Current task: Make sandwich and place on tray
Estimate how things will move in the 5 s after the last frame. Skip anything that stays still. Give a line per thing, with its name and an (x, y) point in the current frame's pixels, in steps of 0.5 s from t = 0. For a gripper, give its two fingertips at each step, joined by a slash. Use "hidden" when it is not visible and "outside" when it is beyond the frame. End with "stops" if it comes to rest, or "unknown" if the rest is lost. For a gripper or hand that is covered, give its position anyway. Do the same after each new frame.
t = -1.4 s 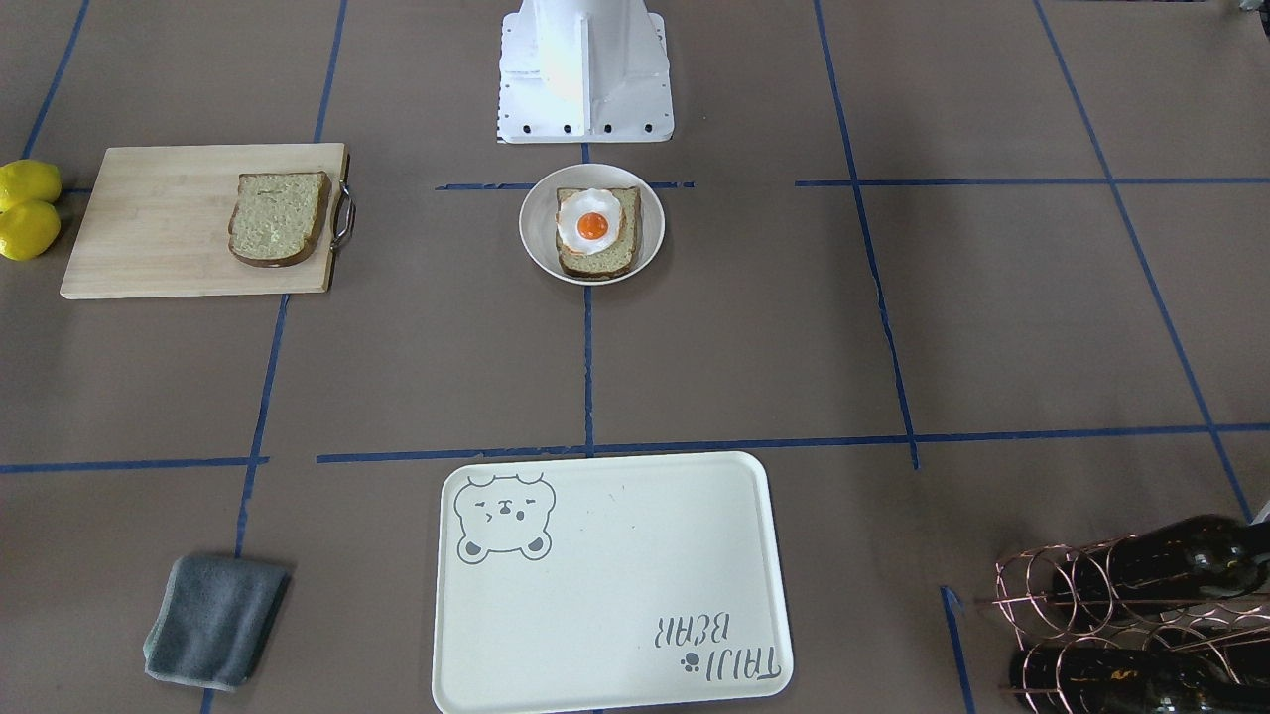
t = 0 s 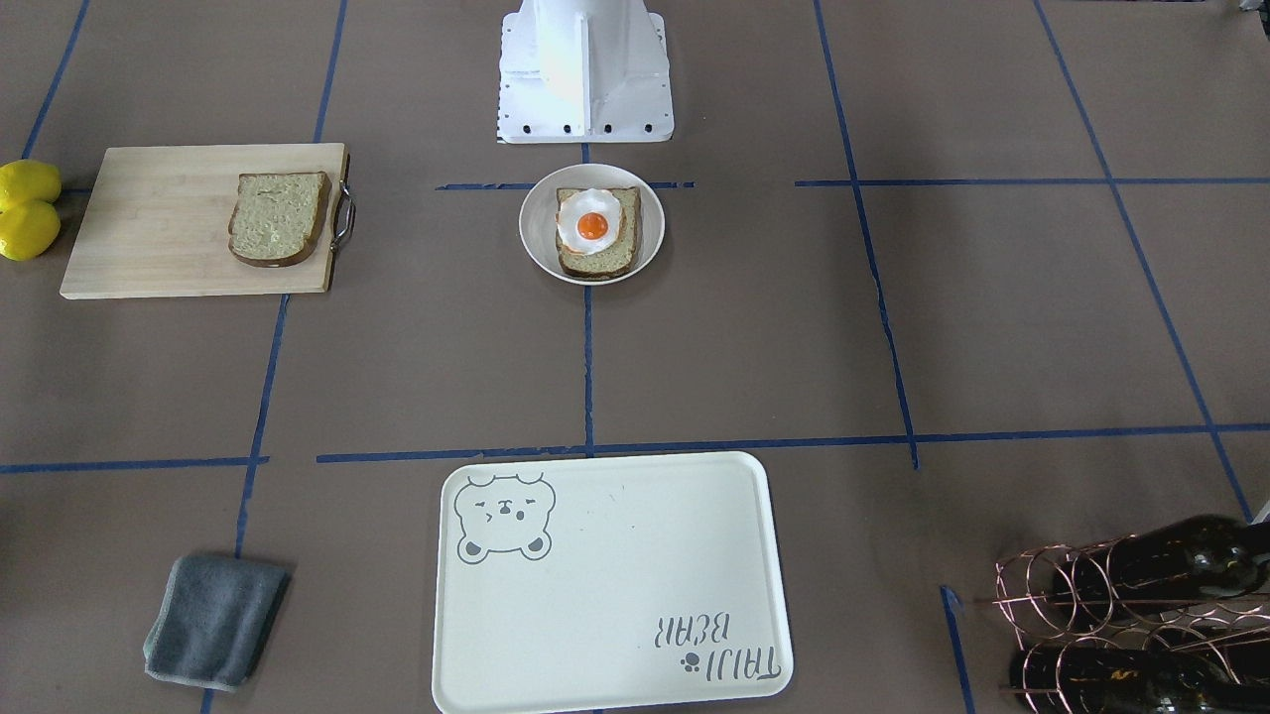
plain bread slice: (278, 216) (278, 216) (278, 216) (278, 216) (278, 216) (278, 216) (278, 216) (282, 214) (289, 211) (325, 207) (425, 205)
robot's right gripper: outside (3, 227)/outside (151, 228)/(87, 245) (213, 221)/(160, 234) (253, 223)/(209, 231) (248, 222)/(213, 228) (247, 221)/(219, 225) (249, 220)/(228, 224) (246, 219)/(241, 220) (268, 203)/(263, 205) (354, 194)/(351, 196)

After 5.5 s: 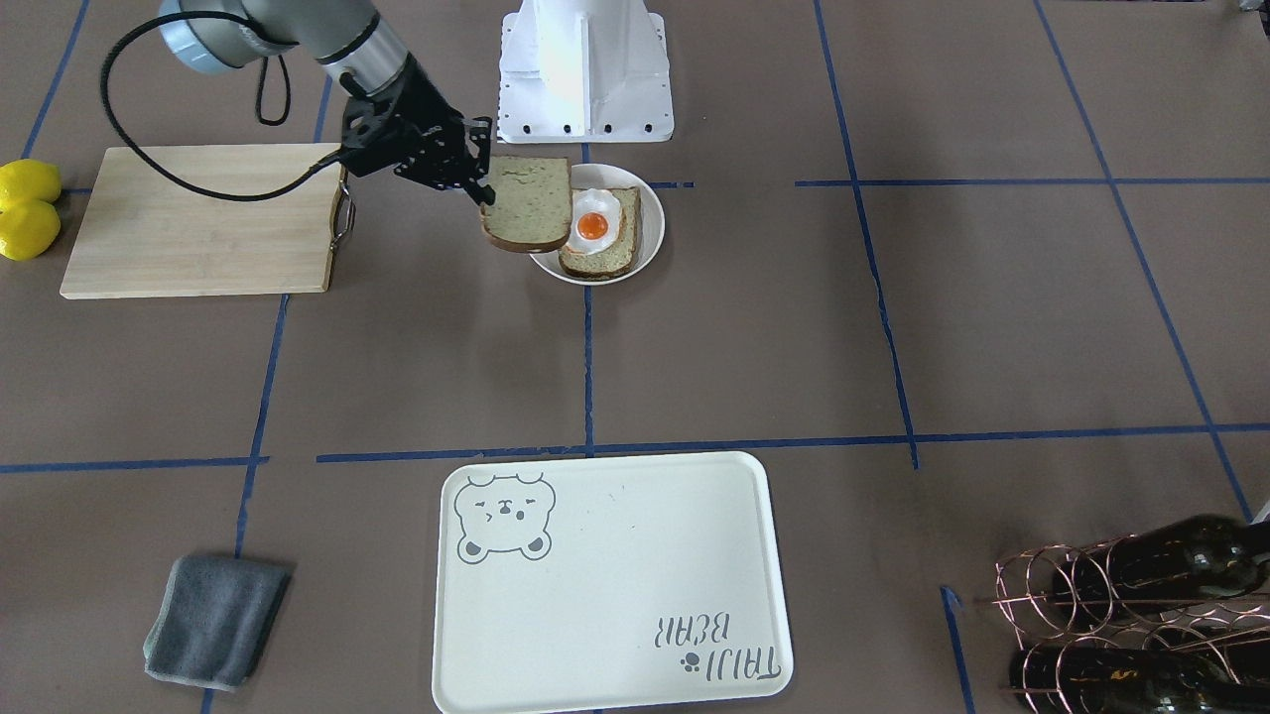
plain bread slice: (526, 202) (558, 208) (589, 214) (599, 216) stops
robot's left gripper: outside outside outside outside outside outside outside outside outside (1184, 301)/(1104, 265) (1001, 286)/(930, 260)
robot's right gripper: (490, 204)/(486, 205) (566, 210)/(562, 211) (568, 218)/(564, 219) (569, 217)/(565, 217) (577, 213)/(541, 220) (533, 235)/(465, 246) (390, 279)/(310, 299) (125, 300)/(30, 331) outside outside outside

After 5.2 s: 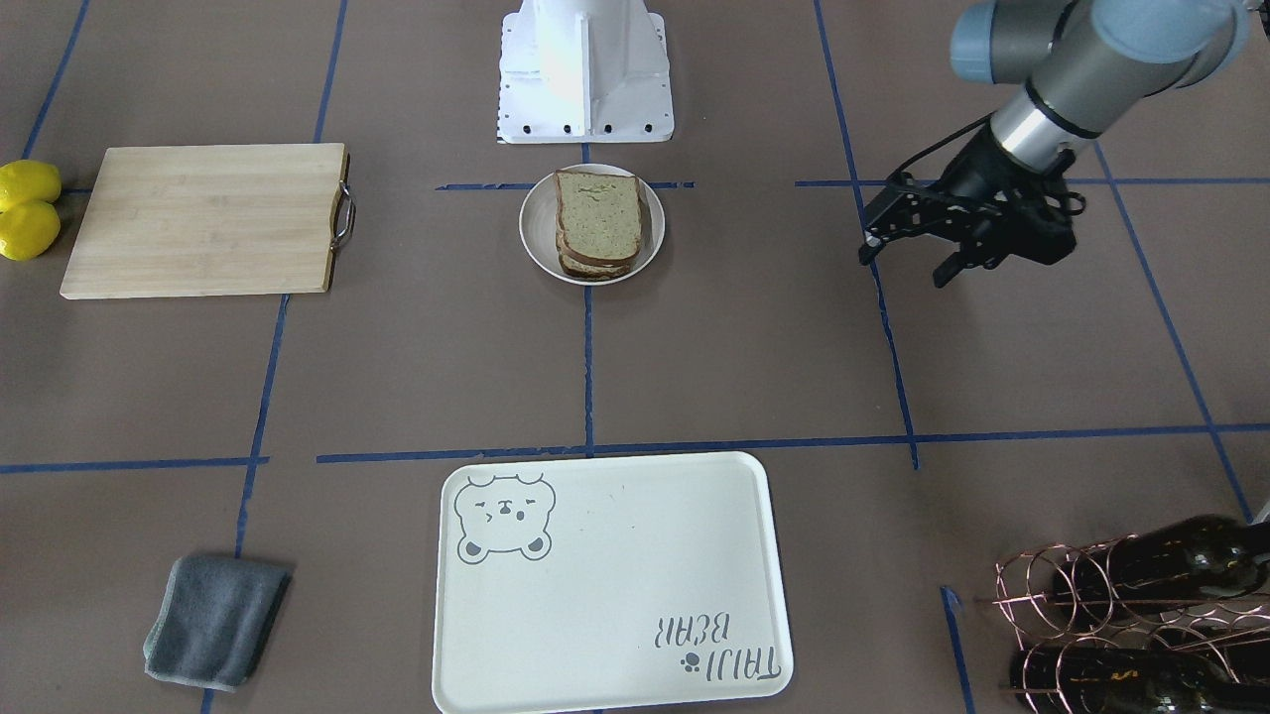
plain bread slice: (599, 216) (599, 216) (599, 216) (599, 216) (599, 216) (598, 217) (596, 221) (593, 224) (594, 276) (600, 381) (605, 469)
round white plate: (591, 224) (591, 224) (591, 224) (591, 224) (591, 224) (591, 226) (589, 230) (588, 234) (591, 284) (597, 387) (603, 472)
bread slice with egg topping: (597, 230) (597, 230) (597, 230) (597, 230) (597, 230) (597, 232) (595, 236) (594, 240) (597, 290) (603, 393) (609, 478)
robot's left gripper: (930, 285)/(861, 264) (827, 270)/(764, 255) (739, 263)/(695, 253) (692, 237)/(661, 229) (669, 234)/(645, 227) (668, 236)/(646, 230) (653, 230)/(645, 228) (645, 222)/(642, 221) (669, 266)/(667, 265) (687, 366)/(684, 366) (675, 475)/(671, 475)

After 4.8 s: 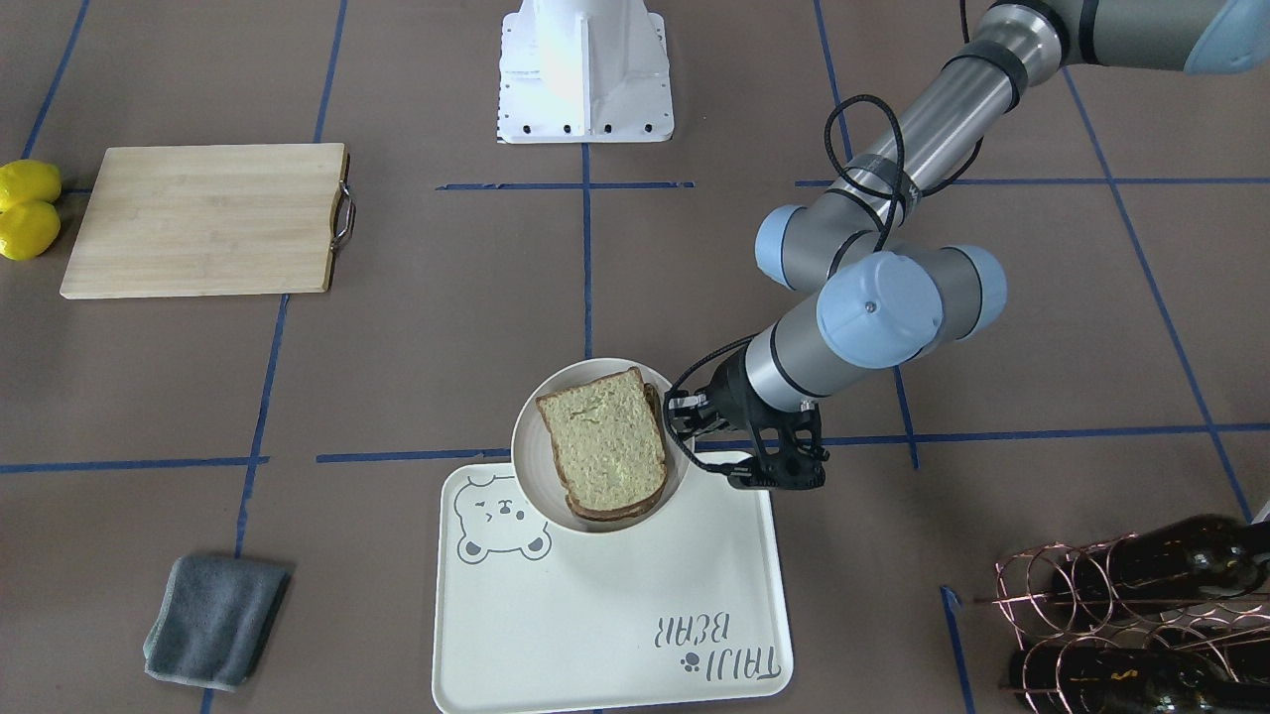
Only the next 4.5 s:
plain bread slice: (603, 440) (607, 504) (608, 552) (603, 557) (598, 561) stops
round white plate: (601, 444) (605, 507) (607, 554) stops
bread slice with egg topping: (607, 450) (611, 513) (613, 560) stops
robot's left gripper: (683, 432)/(680, 432) (675, 511)/(671, 511) (692, 544)/(685, 545) (712, 552)/(654, 550) (765, 517)/(687, 507) (915, 443)/(834, 421) (1197, 363)/(1100, 336) outside outside outside

